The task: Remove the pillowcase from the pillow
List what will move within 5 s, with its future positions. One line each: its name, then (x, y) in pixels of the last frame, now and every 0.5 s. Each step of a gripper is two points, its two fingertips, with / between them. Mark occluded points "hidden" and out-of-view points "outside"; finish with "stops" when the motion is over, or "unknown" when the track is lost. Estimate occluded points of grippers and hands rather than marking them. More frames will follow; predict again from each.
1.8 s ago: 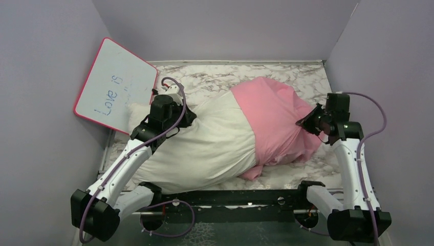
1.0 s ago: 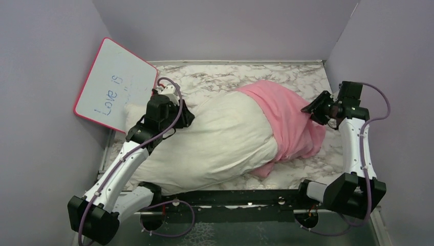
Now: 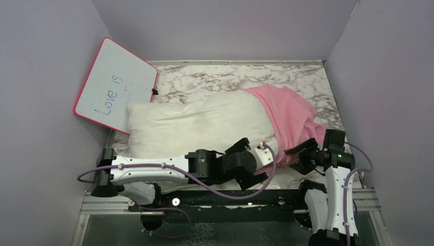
white pillow: (210, 136) (207, 134) (205, 133) (203, 132) (203, 133) (202, 134) (202, 135) (201, 137) (201, 140) (200, 141) (197, 137)
pink pillowcase: (289, 123) (292, 123) (295, 123) (297, 125) (298, 128) (299, 130) (300, 130) (302, 128) (301, 129) (299, 129) (296, 130)
robot's left gripper: (243, 153)/(254, 174) (239, 149)/(242, 153) (226, 152)/(226, 152) (221, 153)/(221, 153) (223, 153)/(223, 153) (223, 154)/(223, 154) (222, 155)/(222, 155) (218, 155)/(218, 155) (235, 135)/(253, 152) (260, 138)/(272, 155) (261, 143)/(261, 143)
robot's right gripper: (285, 152)/(290, 164) (301, 141)/(301, 141) (329, 122)/(329, 122) (309, 113)/(320, 124) (290, 105)/(299, 113) (272, 108)/(280, 112) (293, 99)/(293, 99) (326, 93)/(326, 93) (306, 119)/(306, 119) (307, 123)/(307, 123) (305, 126)/(305, 126)

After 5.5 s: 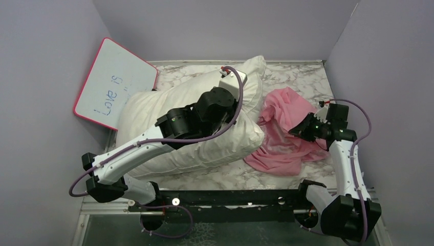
white pillow: (192, 124) (193, 127) (192, 127) (192, 127) (192, 130) (193, 135) (198, 138) (200, 141) (205, 138) (213, 129) (214, 129)
pink pillowcase: (287, 135) (286, 135) (287, 134) (288, 133) (298, 128) (315, 119) (310, 121) (313, 118) (314, 118) (310, 122) (310, 121)
robot's left gripper: (236, 102)/(236, 102) (238, 108)/(238, 108) (236, 108)/(236, 108) (235, 108)/(235, 108) (234, 110)/(234, 110) (248, 126)/(248, 126) (258, 135)/(270, 141) (221, 99)/(243, 107) (196, 114)/(217, 118) (184, 115)/(206, 118) (182, 117)/(205, 120)
robot's right gripper: (289, 131)/(290, 132) (264, 144)/(269, 146) (253, 156)/(263, 157) (261, 151)/(263, 152) (299, 107)/(299, 107) (334, 105)/(334, 105) (308, 117)/(318, 123) (279, 121)/(290, 128) (265, 145)/(265, 145) (270, 113)/(273, 113) (271, 105)/(287, 110)

